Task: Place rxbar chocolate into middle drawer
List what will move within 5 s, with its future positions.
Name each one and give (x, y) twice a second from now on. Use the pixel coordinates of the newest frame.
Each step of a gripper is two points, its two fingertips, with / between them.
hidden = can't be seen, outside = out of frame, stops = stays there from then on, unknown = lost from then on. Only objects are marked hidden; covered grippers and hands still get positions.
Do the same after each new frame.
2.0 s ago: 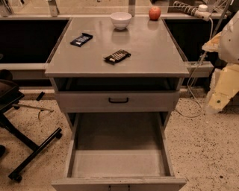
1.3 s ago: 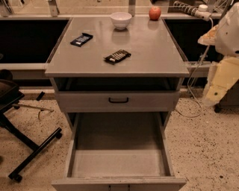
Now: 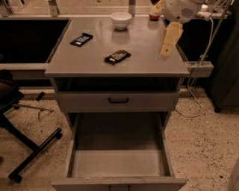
robot gripper with yellow fingers: (162, 59)/(149, 13) (155, 58)/(142, 13) (148, 58)/(135, 17) (140, 60)/(128, 23) (137, 60)/(125, 25) (126, 66)/(114, 30) (118, 69)/(103, 36) (122, 69)/(110, 37) (125, 69)/(116, 38) (123, 71)/(113, 40) (120, 72)/(109, 41)

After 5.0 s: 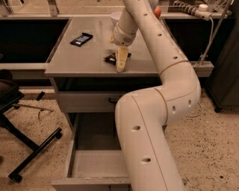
robot gripper with yellow fingers: (120, 72)/(109, 41) (116, 71)/(105, 39) (117, 70)/(107, 39) (119, 68)/(110, 37) (119, 69)/(109, 39) (116, 71)/(107, 42) (115, 72)/(105, 47) (114, 71)/(105, 55) (111, 66)/(105, 57) (107, 60)/(105, 57) (105, 52)/(103, 50)

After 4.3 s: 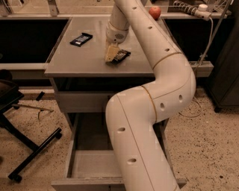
black chocolate rxbar: (118, 57) (115, 54) (112, 52) (110, 48) (108, 43) (107, 38) (113, 26) (122, 11) (131, 6) (134, 10) (128, 26)
robot gripper with yellow fingers: (108, 62)/(106, 59) (105, 55)/(104, 52) (103, 48)/(102, 45) (102, 41)/(100, 39) (101, 35)/(99, 33) (100, 29)/(97, 27) outside outside outside outside outside

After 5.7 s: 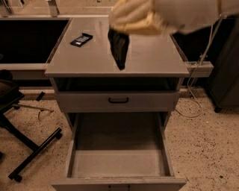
black chocolate rxbar: (119, 46) (109, 85) (109, 91) (110, 98) (108, 108) (109, 118) (109, 125) (117, 129) (124, 133) (127, 137) (126, 142)
robot gripper with yellow fingers: (111, 26)/(110, 21) (101, 70)/(100, 65) (100, 79)/(99, 73) (103, 88)/(102, 83) (103, 101)/(103, 98) (104, 112)/(104, 109) (103, 121)/(103, 118) (110, 124)/(111, 121) (118, 129)/(118, 126) (122, 134)/(123, 131) (121, 138)/(122, 135)

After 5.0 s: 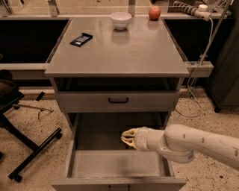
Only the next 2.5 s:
black chocolate rxbar: (126, 142) (126, 148) (126, 154) (127, 159) stops
robot gripper with yellow fingers: (121, 138)/(122, 135) (122, 144)/(122, 141) (122, 152)/(122, 148) (122, 157)/(122, 153) (122, 157)/(122, 153) (121, 162)/(123, 149)

